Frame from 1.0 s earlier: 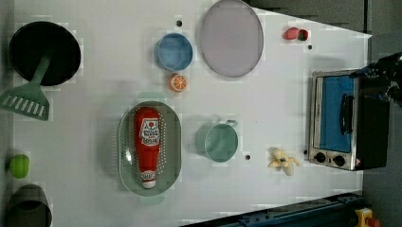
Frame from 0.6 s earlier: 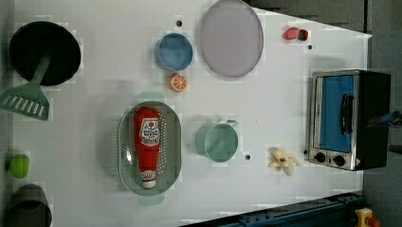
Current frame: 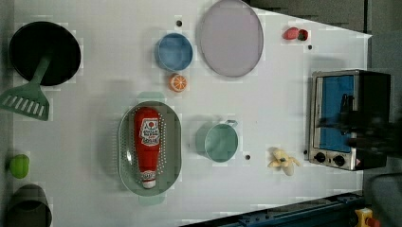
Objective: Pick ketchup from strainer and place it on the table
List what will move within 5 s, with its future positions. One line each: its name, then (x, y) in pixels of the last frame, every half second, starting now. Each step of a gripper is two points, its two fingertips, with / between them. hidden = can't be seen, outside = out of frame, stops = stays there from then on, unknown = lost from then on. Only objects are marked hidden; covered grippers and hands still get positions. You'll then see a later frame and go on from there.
red ketchup bottle: (148, 144) (148, 144) (148, 144) (148, 144) (148, 144) (148, 144) (147, 141) (168, 140) (223, 119) (280, 97) (313, 97)
black robot gripper: (318, 123)/(347, 143) (235, 140)/(265, 149) (179, 154)/(208, 161) (155, 157)/(182, 161) (147, 156)/(173, 158) (141, 148)/(165, 149) (138, 144)/(158, 145) (159, 142)/(177, 144) (214, 120)/(233, 122) (271, 96)/(290, 99) (305, 93)/(323, 99)

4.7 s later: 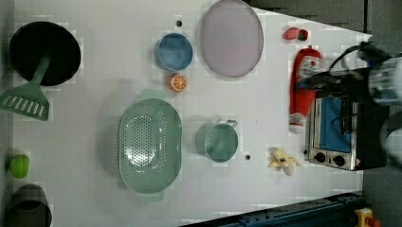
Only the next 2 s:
red ketchup bottle: (305, 87) (319, 104) (308, 113) (280, 117) (265, 124)
black robot gripper: (296, 85)/(315, 89) (313, 100)/(330, 106) (303, 108)/(319, 115) (276, 112)/(293, 118) (265, 115)/(286, 123)

